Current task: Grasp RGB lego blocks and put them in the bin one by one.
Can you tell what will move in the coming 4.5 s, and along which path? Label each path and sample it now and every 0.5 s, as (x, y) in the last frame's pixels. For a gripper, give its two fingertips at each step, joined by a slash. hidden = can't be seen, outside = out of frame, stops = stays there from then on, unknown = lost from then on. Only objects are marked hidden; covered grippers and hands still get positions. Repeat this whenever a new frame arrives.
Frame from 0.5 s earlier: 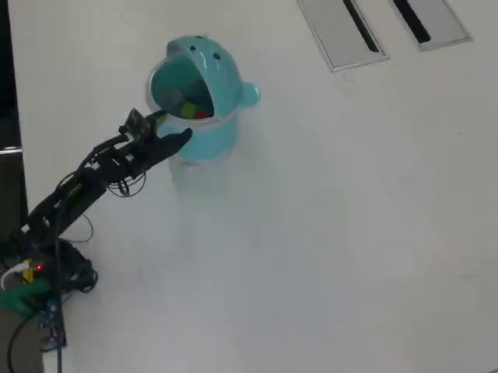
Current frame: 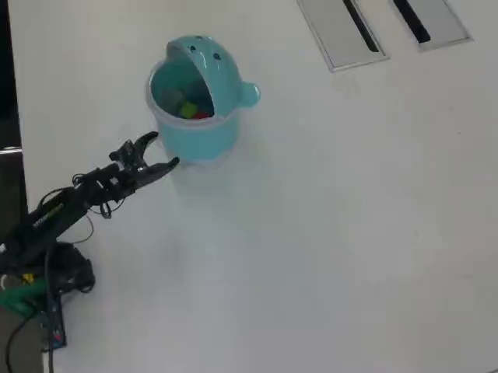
gripper: (161, 133)/(174, 151) (155, 163)/(166, 182) (159, 179)/(166, 199) (160, 190)/(167, 209) (155, 201)/(160, 219) (155, 204)/(159, 222) (160, 210)/(161, 227) (163, 231)/(158, 246) (162, 239)/(153, 253) (162, 241)/(153, 253)

